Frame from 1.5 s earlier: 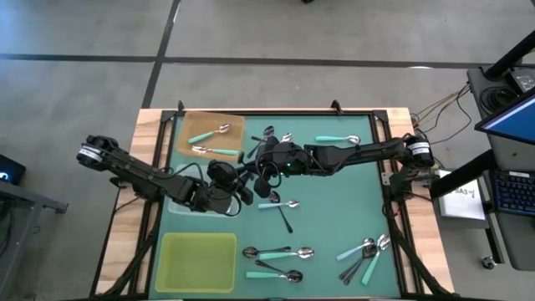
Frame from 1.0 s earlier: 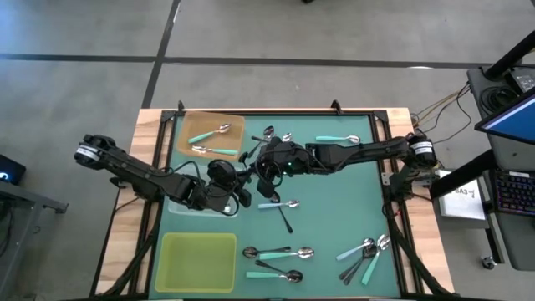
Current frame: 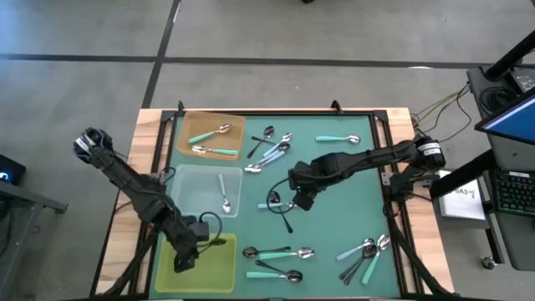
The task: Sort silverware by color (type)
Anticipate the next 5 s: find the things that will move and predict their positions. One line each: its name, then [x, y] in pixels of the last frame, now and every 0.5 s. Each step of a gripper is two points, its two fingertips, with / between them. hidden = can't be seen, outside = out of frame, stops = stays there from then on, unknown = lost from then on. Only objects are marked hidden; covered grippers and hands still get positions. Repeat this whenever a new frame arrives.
black spoon: [209, 244] [206, 257] [203, 270] stops
robot's left gripper: [196, 259]/[196, 259] [195, 276]/[195, 279] [201, 269]/[200, 276] [202, 237]/[201, 244] [216, 194]/[219, 200] [219, 194]/[221, 200] [223, 191]/[226, 196] [223, 186]/[227, 191] stops
robot's right gripper: [306, 189]/[309, 185] [307, 191]/[310, 187] [308, 195]/[312, 191] [335, 222]/[340, 218] [344, 242]/[349, 240] [346, 257]/[345, 251] [347, 258]/[345, 251] [346, 257]/[345, 254] [341, 239]/[341, 237] [286, 201]/[286, 200] [236, 187]/[237, 185]

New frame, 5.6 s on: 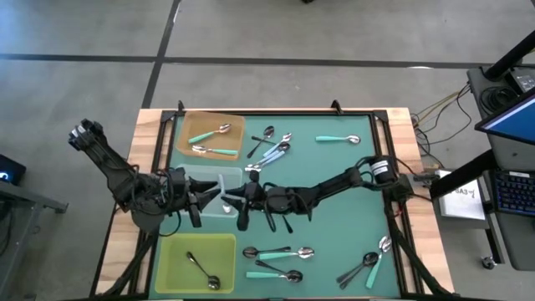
blue-handled spoon: [227, 200] [216, 199] [205, 199] stops
blue-handled spoon: hidden hidden [279, 205] [279, 205] [279, 205] [278, 202] [277, 199] [276, 196] [275, 183] [245, 181] [212, 188]
robot's left gripper: [218, 183]/[220, 189] [218, 184]/[220, 189] [229, 221]/[230, 228] [246, 222]/[248, 228] [267, 226]/[268, 233] [270, 213]/[272, 219] [265, 202]/[266, 208] [265, 206]/[266, 208] [283, 193]/[284, 195] [225, 187]/[226, 189] [195, 196]/[198, 199]
robot's right gripper: [221, 195]/[223, 190] [231, 185]/[235, 177] [302, 194]/[307, 187] [320, 211]/[325, 204] [329, 215]/[333, 207] [330, 213]/[333, 204] [328, 208]/[331, 200] [326, 205]/[330, 197] [324, 201]/[328, 193] [321, 202]/[326, 195] [317, 204]/[322, 198]

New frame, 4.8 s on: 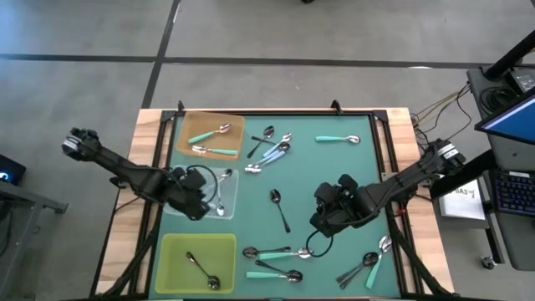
blue-handled spoon: [214, 184] [210, 193] [210, 194] [210, 194] hidden hidden hidden hidden hidden hidden hidden
robot's left gripper: [203, 194]/[204, 195] [199, 195]/[203, 201] [213, 187]/[216, 195] [225, 189]/[227, 196] [232, 183]/[234, 190] [236, 186]/[239, 192] stops
robot's right gripper: [318, 202]/[323, 195] [325, 224]/[332, 218] [348, 255]/[354, 248] [362, 269]/[359, 260] [366, 284]/[362, 275] [363, 285]/[359, 277] [361, 285]/[358, 277] [358, 287]/[355, 281] [350, 280]/[347, 274] [354, 281]/[352, 275] [357, 276]/[355, 272]

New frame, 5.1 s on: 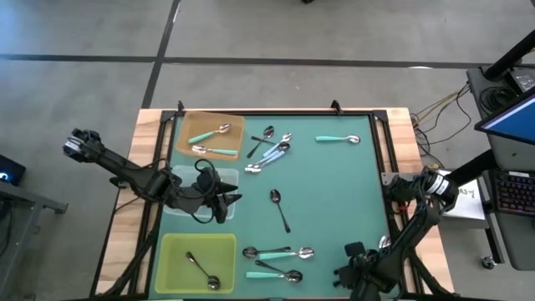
black spoon: [354, 269] [354, 267] [337, 254] [313, 219] [296, 204] [287, 200] [285, 201] [284, 201] [254, 215] [225, 229] [194, 244]
robot's left gripper: [238, 189]/[242, 195] [239, 188]/[242, 195] [250, 193]/[253, 201] [270, 199]/[272, 208] [268, 191]/[271, 200] [270, 188]/[273, 197] [272, 189]/[272, 190] [271, 189]/[271, 189] [265, 182]/[265, 182] [236, 189]/[236, 189] [195, 236]/[195, 236]
robot's right gripper: [357, 275]/[356, 272] [357, 274]/[357, 273] [334, 254]/[334, 253] [307, 216]/[307, 215] [286, 197]/[286, 197] [279, 194]/[279, 193] [278, 194]/[279, 193] [276, 193]/[276, 193] [274, 193]/[276, 190] [272, 197]/[276, 190] [274, 199]/[279, 190]

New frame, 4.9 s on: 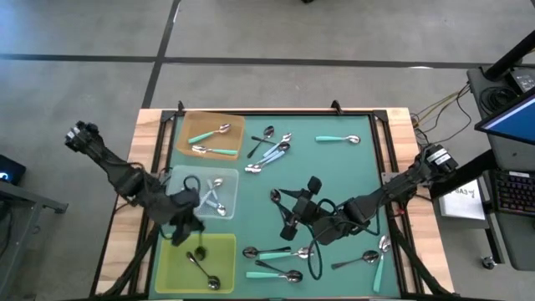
black spoon: [201, 240] [183, 250] [193, 252] [202, 255] stops
robot's left gripper: [202, 230]/[202, 230] [191, 247]/[191, 247] [204, 255]/[203, 261] [233, 244]/[230, 256] [241, 254]/[238, 266] [247, 260]/[244, 271] [247, 259]/[244, 270] [249, 256]/[246, 267] stops
robot's right gripper: [274, 199]/[278, 190] [275, 211]/[278, 204] [302, 225]/[306, 220] [347, 258]/[350, 252] [357, 262]/[356, 255] [356, 262]/[355, 257] [356, 268]/[354, 263] [354, 271]/[353, 267] [355, 273]/[354, 268] [348, 270]/[347, 265] [346, 263]/[345, 259]

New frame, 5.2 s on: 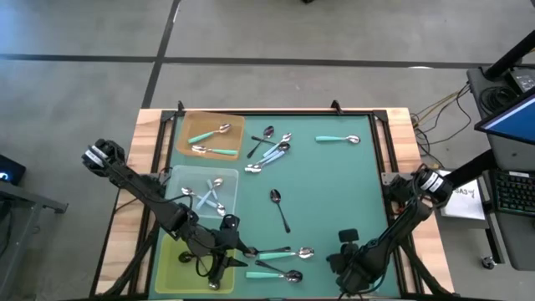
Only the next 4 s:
black spoon: hidden hidden hidden [333, 239] [317, 224] [301, 210] [285, 195] [282, 193] [278, 192]
robot's left gripper: [250, 255]/[248, 266] [251, 254]/[248, 265] [251, 254]/[248, 265] [253, 248]/[250, 260] [255, 216]/[255, 228] [262, 183]/[266, 192] [266, 181]/[270, 190] [266, 178]/[269, 183] [268, 181]/[268, 181]
robot's right gripper: [348, 260]/[347, 256] [348, 262]/[347, 259] [345, 260]/[345, 260] [327, 238]/[327, 238] [293, 206]/[293, 206] [275, 193]/[275, 193] [273, 190]/[273, 190] stops

